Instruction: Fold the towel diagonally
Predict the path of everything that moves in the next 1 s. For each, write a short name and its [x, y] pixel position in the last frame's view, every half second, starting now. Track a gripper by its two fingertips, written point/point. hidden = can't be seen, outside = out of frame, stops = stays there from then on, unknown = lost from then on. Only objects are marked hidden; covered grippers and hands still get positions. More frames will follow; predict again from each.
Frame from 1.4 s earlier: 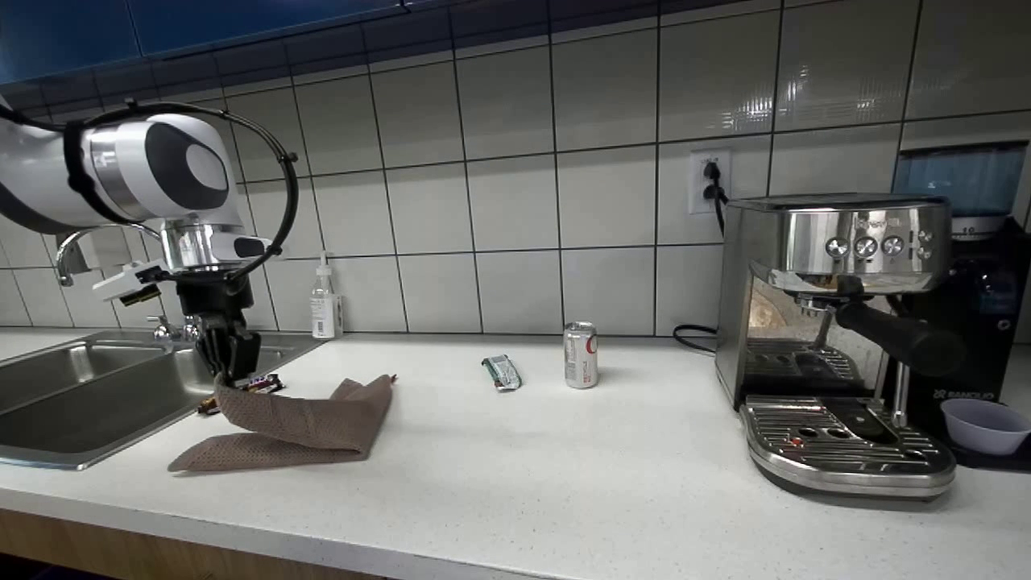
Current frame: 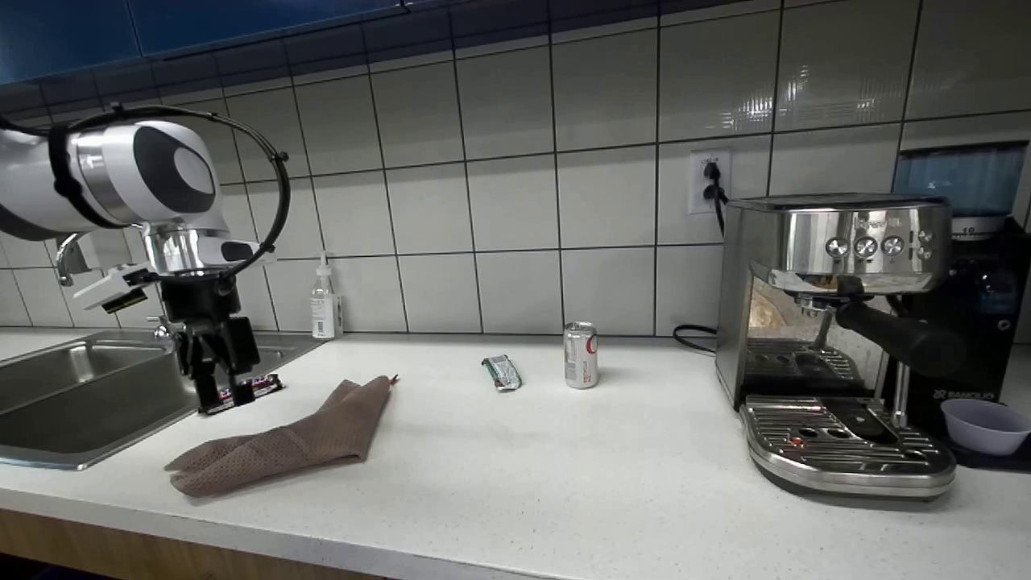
gripper: [248, 402]/[211, 405] [259, 393]/[223, 395] [283, 373]/[245, 376]

